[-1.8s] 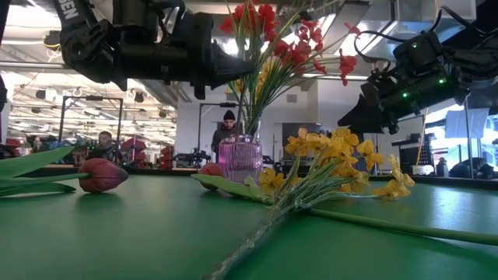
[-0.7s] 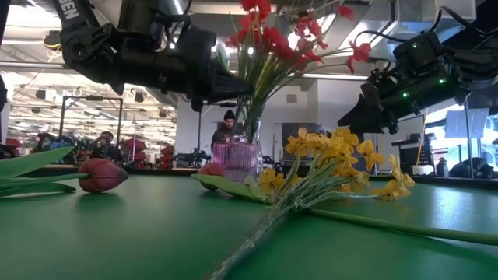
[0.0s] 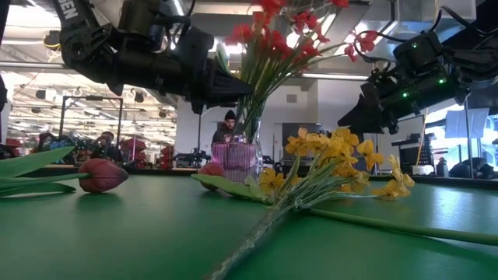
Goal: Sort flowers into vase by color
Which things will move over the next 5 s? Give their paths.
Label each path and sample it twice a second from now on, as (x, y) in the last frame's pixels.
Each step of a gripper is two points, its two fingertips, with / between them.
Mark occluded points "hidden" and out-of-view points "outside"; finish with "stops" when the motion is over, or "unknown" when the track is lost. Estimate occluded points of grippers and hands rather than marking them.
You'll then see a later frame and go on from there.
dark red tulip: (54, 176) (54, 176) (54, 176) (54, 176) (54, 176) (54, 176) (73, 149) (111, 81) (154, 37) (192, 36) (225, 37)
robot's left gripper: (252, 96)/(254, 91) (242, 85)/(248, 76) (192, 77)/(194, 63) (87, 126)/(85, 103) (0, 160)/outside outside outside (157, 22)/(157, 22) outside outside (226, 12)/(226, 12)

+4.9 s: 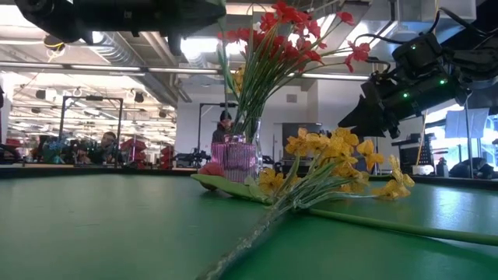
dark red tulip: (224, 35) (230, 48) (231, 70) (230, 61) (204, 5) (115, 70) (95, 160) (92, 177) stops
yellow flower bunch: (321, 185) (321, 185) (321, 185) (321, 185) (321, 185) (321, 185) (321, 185) (321, 185) (319, 186) (317, 186) (317, 147)
robot's left gripper: (226, 12)/(226, 12) (238, 37)/(238, 37) (237, 68)/(238, 66) (238, 60)/(239, 58) (216, 9)/(216, 9) (123, 68)/(123, 68) (55, 130)/(60, 123) (164, 35)/(169, 5) (288, 119)/(306, 99) (288, 179)/(310, 170) (294, 193)/(300, 191)

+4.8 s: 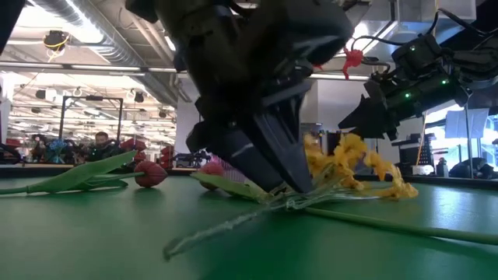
yellow flower bunch: (315, 187) (320, 86) (324, 6) hidden hidden hidden hidden hidden hidden hidden (310, 17)
robot's left gripper: (286, 196)/(306, 191) (315, 105)/(315, 105) outside outside outside outside outside outside outside outside outside
robot's right gripper: (338, 127)/(345, 136) (338, 127)/(345, 136) (338, 127)/(345, 136) (335, 80)/(333, 96) outside outside outside outside outside outside (306, 30)/(306, 31)

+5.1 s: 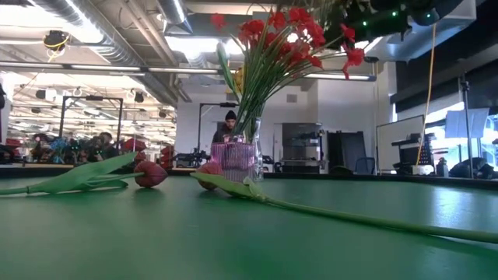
yellow flower bunch: (310, 17) (306, 28) (302, 39) (299, 49) (298, 50) (296, 51) (294, 51) (280, 60) (272, 54) (265, 53) (258, 66)
robot's left gripper: outside (208, 31)/(212, 27) (197, 69)/(201, 64) (193, 98)/(197, 95) (196, 124)/(200, 122) (196, 125)/(200, 123) (196, 125)/(200, 123) (195, 126)/(200, 124) (193, 131)/(198, 130) stops
robot's right gripper: (309, 42)/(310, 42) (301, 83)/(301, 83) (277, 75)/(277, 76) (274, 67)/(274, 68) (270, 70)/(270, 71) (270, 71)/(270, 71) (267, 67)/(266, 67) (255, 89)/(255, 89) (256, 76)/(256, 76) (254, 88)/(254, 89) (253, 92)/(254, 96)

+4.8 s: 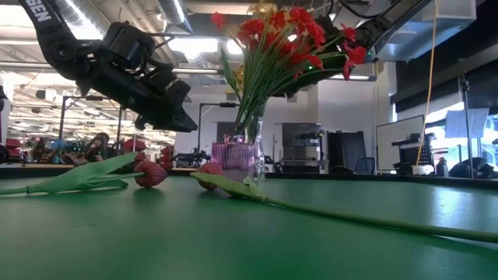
dark red tulip: (92, 177) (92, 177) (92, 177) (92, 177) (92, 177) (92, 177) (92, 177) (95, 177) (156, 65) (197, 36) (223, 42)
yellow flower bunch: (260, 62) (255, 75) (251, 87) stops
robot's left gripper: (193, 131)/(198, 129) (192, 132)/(197, 131) (190, 137)/(194, 135) (195, 134)/(199, 130) (156, 113)/(159, 109) (82, 110)/(86, 102) (17, 194)/(22, 192) (24, 206)/(25, 207) (164, 71)/(164, 71) outside (226, 23)/(226, 23)
robot's right gripper: (252, 92)/(253, 94) (261, 93)/(265, 99) (288, 89)/(293, 94) (325, 78)/(335, 81) (335, 103)/(346, 105) (335, 107)/(346, 108) (333, 106)/(345, 107) (333, 106)/(345, 107) (334, 107)/(345, 108) (335, 119)/(345, 120) (333, 117)/(344, 118)

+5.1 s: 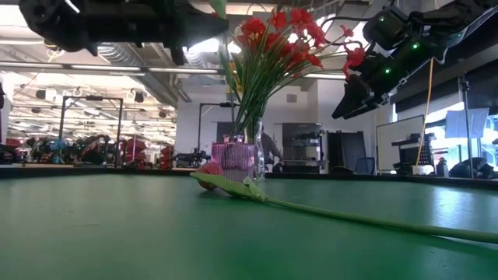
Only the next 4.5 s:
dark red tulip: (226, 43) (230, 61) (223, 72) stops
robot's left gripper: (228, 24)/(228, 24) (237, 58)/(237, 58) (235, 82)/(239, 78) (205, 68)/(214, 64) (133, 84)/(144, 78) (132, 117)/(139, 112) (141, 120)/(146, 115) (151, 114)/(156, 110) (163, 107)/(170, 103) (161, 111)/(167, 106)
robot's right gripper: (333, 117)/(344, 118) (333, 117)/(343, 117) (333, 117)/(343, 117) (333, 117)/(343, 117) (353, 119)/(362, 119) (382, 52)/(382, 72) (401, 15)/(378, 50) (388, 31)/(355, 76) (293, 90)/(288, 122) (244, 185)/(265, 185)

